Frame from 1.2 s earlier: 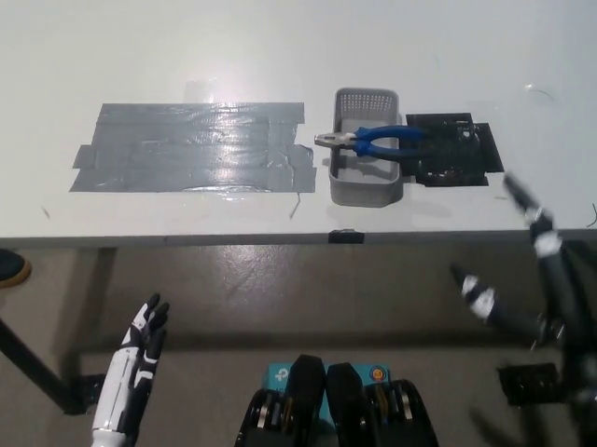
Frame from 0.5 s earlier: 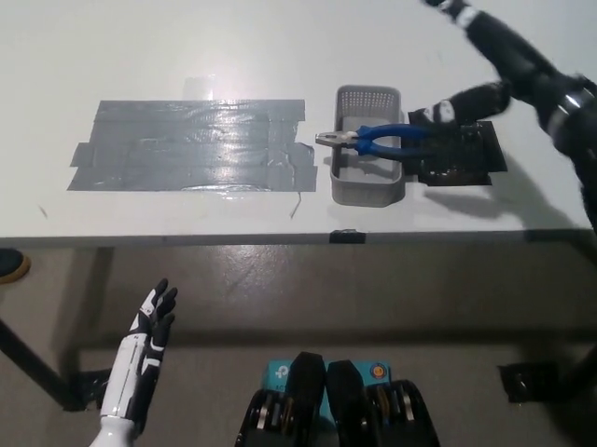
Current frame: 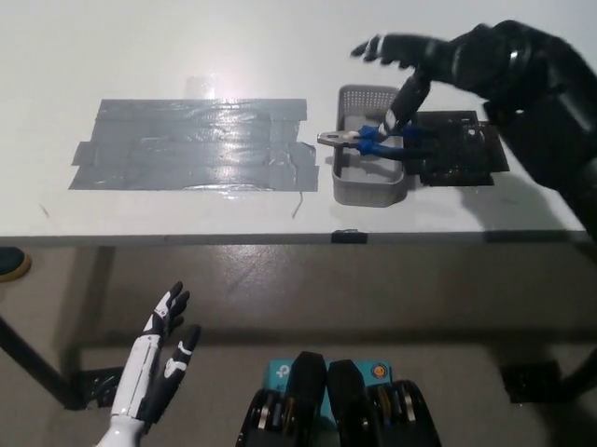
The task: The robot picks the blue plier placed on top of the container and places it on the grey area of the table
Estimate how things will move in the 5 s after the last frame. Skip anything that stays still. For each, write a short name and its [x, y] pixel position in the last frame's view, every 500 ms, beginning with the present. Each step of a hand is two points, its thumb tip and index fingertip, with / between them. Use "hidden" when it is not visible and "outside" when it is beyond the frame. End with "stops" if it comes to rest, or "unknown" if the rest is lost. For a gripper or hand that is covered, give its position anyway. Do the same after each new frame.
blue-handled pliers: [378, 142] [378, 142] [378, 142] [378, 142] [378, 142] [379, 142] [381, 139] [362, 77] [321, 50] [269, 92] [233, 141]
left robot hand: [197, 326]/[180, 282] [208, 325]/[181, 277] [205, 322]/[183, 276] [207, 324]/[185, 275] [208, 323]/[187, 272] [208, 320]/[188, 268] [210, 320]/[188, 268] [211, 319]/[189, 267] [209, 324]/[188, 270] [213, 330]/[192, 274] [221, 330]/[197, 271]
right robot hand: [377, 139]/[352, 54] [375, 175]/[350, 103] [381, 179]/[354, 108] [380, 172]/[362, 102] [374, 180]/[355, 117] [366, 173]/[361, 125] [365, 168]/[364, 124] [343, 104]/[343, 61] [304, 75]/[300, 33] [251, 116]/[246, 74] [208, 155]/[201, 112]

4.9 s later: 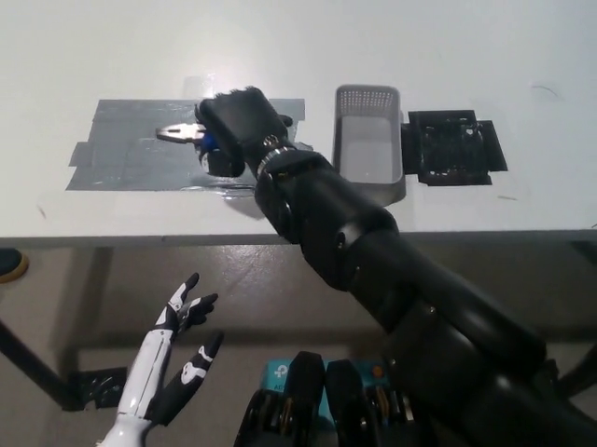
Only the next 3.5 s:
blue-handled pliers: [225, 137] [262, 154] [275, 159] [270, 167] [277, 173] stops
left robot hand: [220, 332]/[197, 274] [227, 324]/[200, 263] [223, 324]/[205, 264] [213, 326]/[208, 265] [218, 312]/[212, 253] [220, 283]/[216, 230] [210, 274]/[206, 224] [180, 273]/[178, 224]
right robot hand: [202, 158]/[199, 117] [230, 147]/[218, 92] [243, 127]/[241, 47] [231, 67]/[251, 0] [251, 26]/[306, 0] [334, 79]/[401, 14] [402, 187]/[466, 76] [424, 276]/[494, 180]

